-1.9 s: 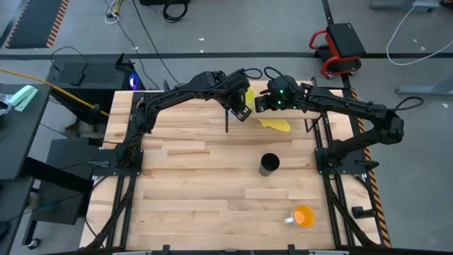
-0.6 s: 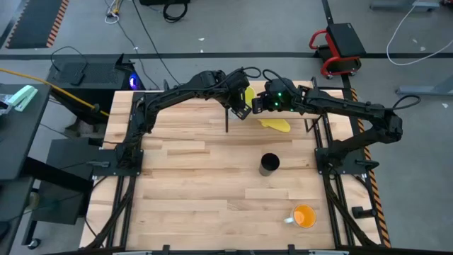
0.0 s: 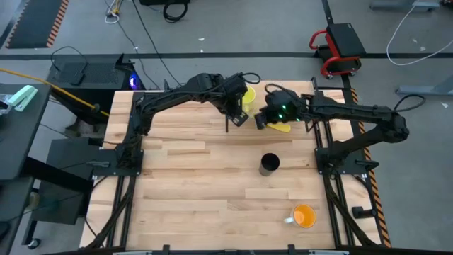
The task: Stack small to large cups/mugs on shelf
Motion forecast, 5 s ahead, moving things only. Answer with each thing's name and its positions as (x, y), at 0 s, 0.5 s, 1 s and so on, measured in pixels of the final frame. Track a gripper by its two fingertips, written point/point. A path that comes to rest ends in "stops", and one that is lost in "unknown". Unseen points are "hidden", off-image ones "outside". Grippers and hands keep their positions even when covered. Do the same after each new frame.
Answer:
robot's left gripper: (234, 112)/(237, 115) (228, 133)/(230, 137) (231, 146)/(232, 152) (228, 165)/(229, 170) (254, 166)/(256, 169) (255, 183)/(257, 186) (256, 187)/(258, 190) (260, 189)/(262, 191) (259, 193)/(262, 196) (258, 192)/(260, 194) (253, 192)/(255, 194)
robot's right gripper: (255, 117)/(255, 117) (281, 143)/(281, 143) (298, 174)/(298, 174) (300, 191)/(300, 191) (325, 187)/(325, 187) (337, 208)/(338, 208) (331, 203)/(331, 202) (323, 204)/(324, 203) (310, 203)/(313, 198) (308, 209)/(311, 204) (308, 209)/(311, 205)

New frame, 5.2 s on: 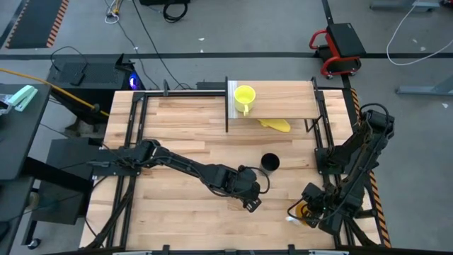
white mug with orange interior: (304, 213) (296, 207) (281, 197) (277, 197) (276, 197) (275, 196) (275, 196) (275, 196) (273, 195) (271, 192) (268, 190)
robot's left gripper: (248, 190)/(250, 193) (242, 189)/(243, 191) (243, 190)/(243, 190) (245, 189)/(245, 190) (248, 190)/(249, 191) (249, 190)/(249, 190) (250, 190)/(251, 191) (250, 190)/(251, 191) (252, 194)/(253, 196) (257, 201)/(258, 202) (263, 203)/(264, 204)
robot's right gripper: (309, 207)/(311, 204) (299, 199)/(300, 198) (281, 190)/(281, 189) (279, 190)/(280, 188) (279, 191)/(280, 188) (278, 191)/(280, 187) (290, 188)/(292, 185) (304, 205)/(304, 205) (287, 203)/(287, 203) (283, 198)/(283, 198) (279, 193)/(279, 193)

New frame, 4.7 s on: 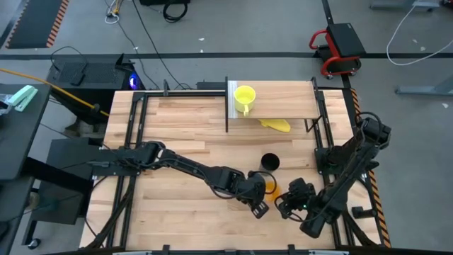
white mug with orange interior: (270, 191) (266, 189) (264, 190) (262, 190) (263, 189) stops
robot's left gripper: (260, 201)/(261, 202) (260, 203)/(261, 204) (252, 202)/(252, 202) (252, 201)/(252, 201) (255, 201)/(255, 201) (251, 196)/(252, 196) (250, 196)/(250, 197) (255, 199)/(256, 200) (259, 202)/(260, 203) (246, 196)/(247, 197) (251, 200)/(251, 200)
robot's right gripper: (281, 196)/(282, 196) (279, 193)/(279, 193) (279, 195)/(279, 195) (276, 195)/(276, 195) stops

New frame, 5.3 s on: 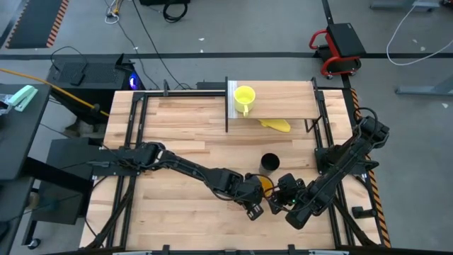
robot's left gripper: (254, 202)/(254, 202) (259, 203)/(259, 203) (256, 207)/(256, 207) (253, 201)/(253, 202) (258, 201)/(259, 202) (254, 207)/(255, 208) (248, 208)/(249, 208) (241, 199)/(242, 200) (228, 190)/(229, 191) (224, 170)/(224, 171) (225, 159)/(225, 160)
robot's right gripper: (273, 193)/(273, 193) (271, 192)/(271, 192) (275, 193)/(275, 193) (275, 191)/(275, 191) (275, 191)/(275, 191) (279, 188)/(279, 188) (285, 184)/(285, 184) (283, 182)/(284, 181) (282, 178)/(282, 178) stops

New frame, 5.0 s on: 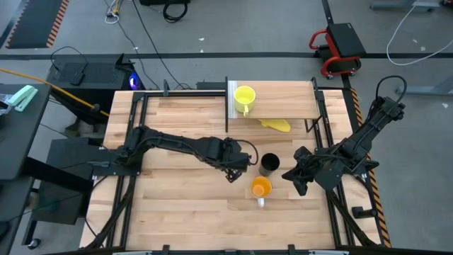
white mug with orange interior: (260, 188) (260, 188) (260, 188) (260, 188) (260, 188) (260, 188) (261, 188) (262, 187) (266, 178) (271, 164) (270, 147)
dark gray cup: (269, 164) (269, 164) (269, 164) (269, 164) (269, 164) (269, 164) (269, 164) (268, 163) (268, 160) (268, 154) (268, 152)
robot's left gripper: (225, 159)/(225, 160) (230, 167)/(231, 167) (214, 167)/(214, 167) (222, 171)/(223, 172) (224, 179)/(225, 179) stops
robot's right gripper: (283, 177)/(283, 177) (283, 177)/(283, 177) (283, 177)/(283, 177) (277, 179)/(277, 178) (271, 187)/(274, 182) (269, 184)/(272, 179) (266, 181)/(270, 177) (267, 180)/(267, 179) (270, 178)/(270, 177) (280, 156)/(280, 155) (276, 140)/(276, 140)

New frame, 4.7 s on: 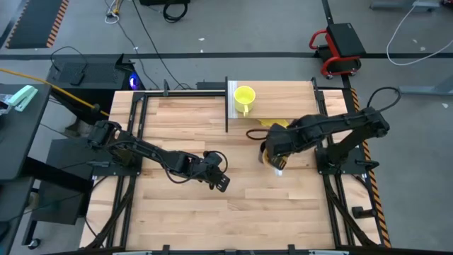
white mug with orange interior: (273, 158) (268, 140) (278, 103) (277, 98) (275, 94) stops
robot's right gripper: (280, 149)/(280, 148) (275, 129)/(275, 128) (284, 97)/(284, 97) (284, 87)/(284, 87) (279, 90)/(280, 89) (280, 87)/(281, 87) (278, 91)/(279, 91) stops

